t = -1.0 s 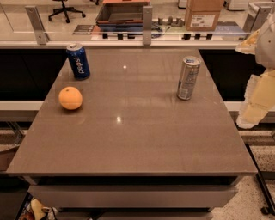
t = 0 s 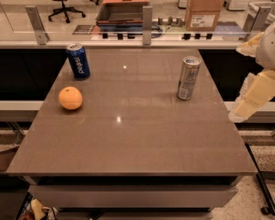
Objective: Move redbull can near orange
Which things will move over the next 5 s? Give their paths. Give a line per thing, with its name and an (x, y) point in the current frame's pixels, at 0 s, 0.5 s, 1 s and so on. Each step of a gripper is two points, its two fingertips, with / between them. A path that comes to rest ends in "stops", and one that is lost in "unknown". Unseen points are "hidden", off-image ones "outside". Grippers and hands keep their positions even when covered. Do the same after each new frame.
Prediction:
silver Red Bull can: (188, 78) (188, 78) (188, 78) (188, 78) (188, 78) (188, 78) (188, 78) (186, 79) (184, 79) (183, 80) (180, 79)
white robot gripper with yellow fingers: (233, 118)/(237, 49) (219, 110)/(230, 49) (202, 102)/(217, 49) (194, 100)/(211, 53) (187, 97)/(205, 55) (180, 94)/(199, 57) (174, 90)/(193, 58) (173, 82)/(184, 64) (174, 78)/(180, 68) (173, 78)/(179, 68) (170, 78)/(176, 67)

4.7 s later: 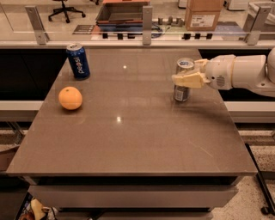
silver Red Bull can: (183, 80) (179, 79) (171, 80) (159, 84) (141, 90) (126, 95) (113, 97) (106, 97) (102, 98) (99, 99) (99, 98)
white robot gripper with yellow fingers: (173, 78)/(179, 68) (168, 78)/(174, 67) (159, 79)/(166, 68) (146, 82)/(153, 71) (128, 88)/(136, 76) (112, 94)/(121, 82) (98, 96)/(107, 84) (91, 96)/(99, 84) (87, 98)/(95, 85) (85, 99)/(93, 86) (84, 99)/(93, 84)

